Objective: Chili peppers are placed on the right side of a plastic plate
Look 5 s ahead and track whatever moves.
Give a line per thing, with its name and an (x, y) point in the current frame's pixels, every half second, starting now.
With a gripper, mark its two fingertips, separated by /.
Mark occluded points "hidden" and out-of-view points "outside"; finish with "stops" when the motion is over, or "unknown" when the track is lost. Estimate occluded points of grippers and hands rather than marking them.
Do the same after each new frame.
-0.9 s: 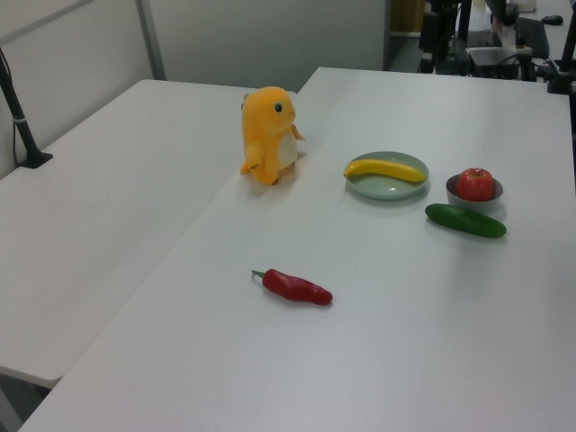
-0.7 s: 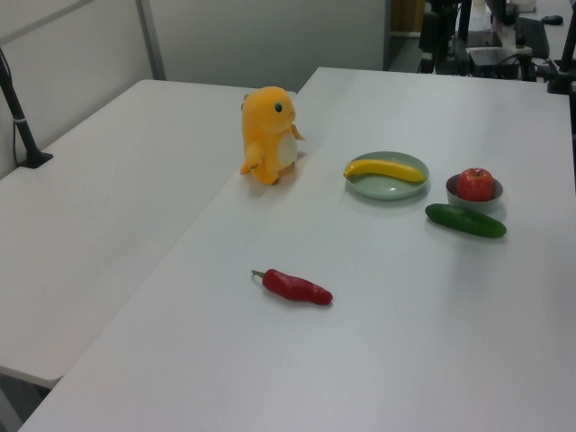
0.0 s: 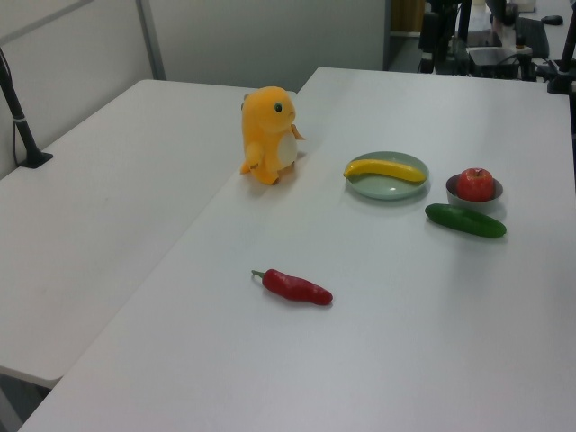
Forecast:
red chili pepper: (295, 287) (295, 287) (295, 287) (295, 287) (295, 287) (295, 287) (295, 287) (295, 287) (295, 283) (296, 269) (302, 217)
gripper: (440, 64)/(428, 74) (440, 64)/(428, 75) (433, 66)/(421, 77) (384, 89)/(373, 101) (339, 162)/(324, 180) (317, 221)/(301, 246) (311, 253)/(294, 281) (307, 267)/(291, 294) (300, 277)/(294, 288) (298, 274)/(292, 285) (300, 219)/(293, 228)

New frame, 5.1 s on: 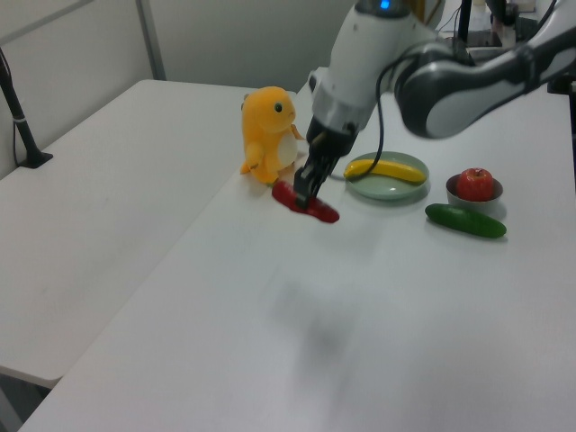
red chili pepper: (303, 202) (350, 139) (385, 90) (402, 83) (398, 102) (397, 130) (390, 144) stops
gripper: (309, 198)/(300, 206) (353, 139)/(344, 144) (390, 87)/(387, 92) (408, 73)/(406, 78) (404, 97)/(403, 104) (403, 129)/(404, 137) (395, 140)/(396, 149) (401, 113)/(400, 133) (434, 58)/(423, 73) (452, 54)/(437, 66) (446, 58)/(435, 70)

